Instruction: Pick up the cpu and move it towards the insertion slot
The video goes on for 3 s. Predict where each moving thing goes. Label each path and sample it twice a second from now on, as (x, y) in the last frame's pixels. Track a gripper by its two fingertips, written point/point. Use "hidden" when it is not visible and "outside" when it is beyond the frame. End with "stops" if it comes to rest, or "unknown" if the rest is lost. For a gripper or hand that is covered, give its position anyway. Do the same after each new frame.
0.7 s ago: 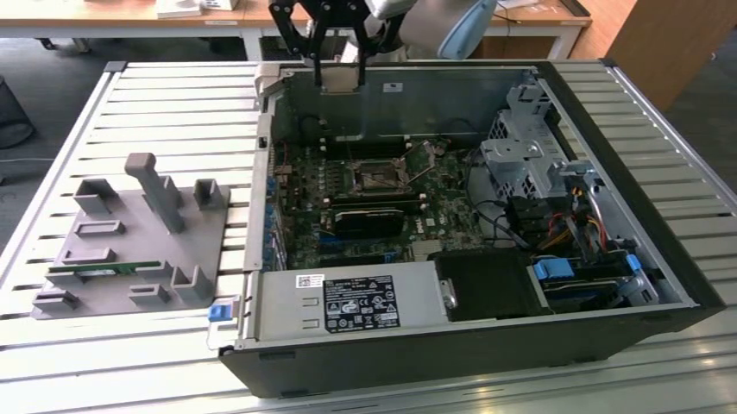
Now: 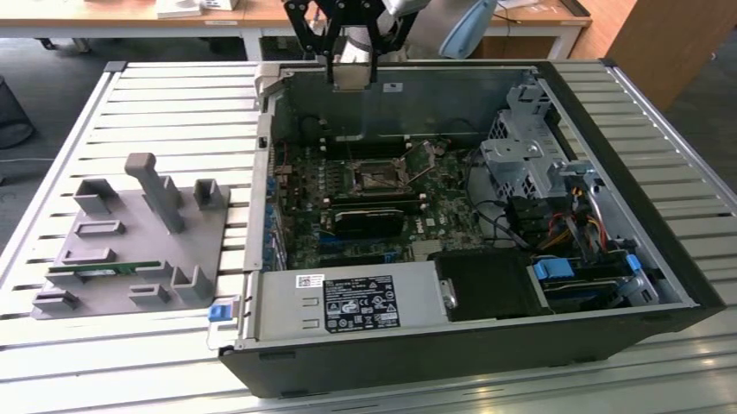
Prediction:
square silver CPU: (351, 77) (360, 76) (367, 74) (373, 73) (378, 72) (384, 71) (388, 70)
gripper: (371, 78)/(335, 78) (381, 76)/(345, 77) (387, 75)/(352, 76) (392, 73)/(357, 74) (397, 72)/(362, 72) (403, 71)/(369, 71) (407, 71)/(373, 71)

